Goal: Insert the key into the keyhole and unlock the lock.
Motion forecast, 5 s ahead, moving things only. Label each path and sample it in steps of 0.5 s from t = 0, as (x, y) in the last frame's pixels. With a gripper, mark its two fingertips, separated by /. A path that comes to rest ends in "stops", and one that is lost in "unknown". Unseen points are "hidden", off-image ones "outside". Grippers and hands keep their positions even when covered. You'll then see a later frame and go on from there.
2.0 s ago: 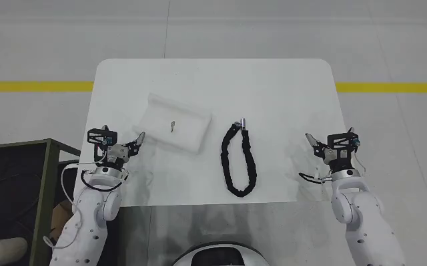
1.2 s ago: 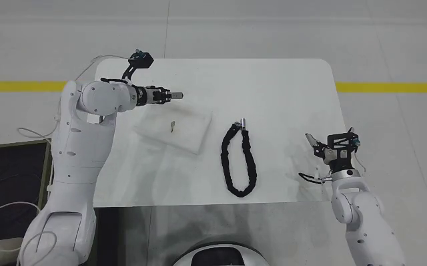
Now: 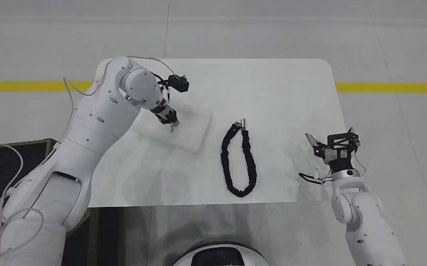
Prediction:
small silver key: (173, 126) (173, 126) (171, 126) (176, 101) (177, 92) stops
robot's left gripper: (169, 118)/(180, 126) (171, 123)/(176, 127) (171, 121)/(172, 121) (174, 92)/(175, 92) (169, 92)/(169, 92) stops
robot's right gripper: (305, 135)/(350, 130) (305, 135)/(350, 130) (305, 135)/(350, 130) (305, 135)/(350, 130) (305, 135)/(350, 130) (270, 125)/(304, 118) (252, 144)/(283, 133) (226, 143)/(258, 130) (236, 138)/(251, 133) (244, 137)/(245, 137) (235, 139)/(251, 134)

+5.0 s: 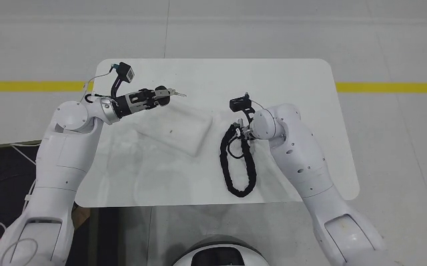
small silver key: (177, 93) (177, 93) (177, 93) (177, 93) (177, 93) (182, 95) (194, 99) (205, 103) (209, 106) (213, 110) (213, 112)
black sleeved chain lock: (238, 158) (238, 150) (238, 142) (239, 132) (239, 125) (240, 129) (236, 134) (233, 138) stops
robot's left gripper: (169, 92)/(169, 92) (169, 92)/(169, 92) (169, 92)/(169, 92) (169, 92)/(169, 92) (169, 92)/(169, 92) (170, 91)/(170, 91) (196, 103)/(196, 103) (197, 105)/(197, 105) (199, 108)/(199, 108) (204, 109)/(204, 109) (205, 109)/(205, 109)
robot's right gripper: (235, 139)/(251, 134) (244, 126)/(245, 126) (247, 121)/(248, 121) (254, 111)/(254, 111) (253, 100)/(252, 100) (258, 104)/(258, 104) (238, 117)/(237, 117) stops

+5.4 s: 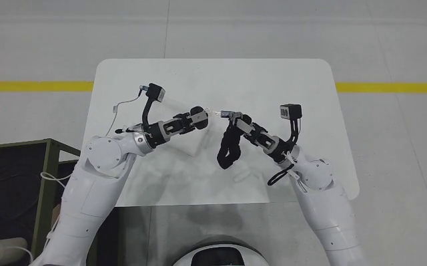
small silver key: (213, 113) (215, 114) (218, 115) (215, 120) (214, 123) (215, 125) (213, 130) (212, 130) (211, 129) (230, 117) (241, 114)
black sleeved chain lock: (231, 138) (235, 140) (239, 141) (236, 145) (234, 147) (234, 148) (236, 148) (236, 148) (235, 148) (243, 136) (246, 131)
robot's left gripper: (207, 113)/(207, 113) (210, 116)/(210, 116) (197, 116)/(187, 104) (207, 120)/(204, 117) (212, 123)/(212, 123) (213, 126)/(214, 126) (213, 131)/(213, 131) (214, 129)/(214, 130) (213, 127)/(214, 127) (204, 108)/(217, 148) (200, 105)/(216, 153)
robot's right gripper: (235, 122)/(235, 121) (237, 120)/(237, 120) (244, 119)/(244, 119) (236, 126)/(236, 126) (234, 129)/(234, 129) (236, 130)/(236, 130) (236, 129)/(236, 129) (236, 130)/(235, 130) (234, 130)/(234, 131) (260, 109)/(260, 109) (255, 120)/(255, 119)

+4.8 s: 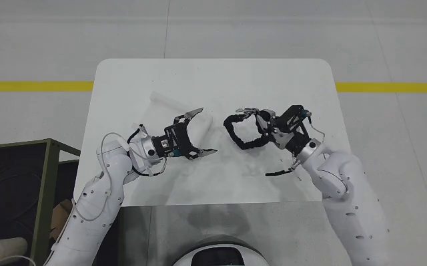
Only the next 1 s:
small silver key: (241, 110) (245, 116) (255, 114)
robot's right gripper: (257, 115)/(258, 115) (267, 115)/(268, 115) (272, 117)/(289, 120)

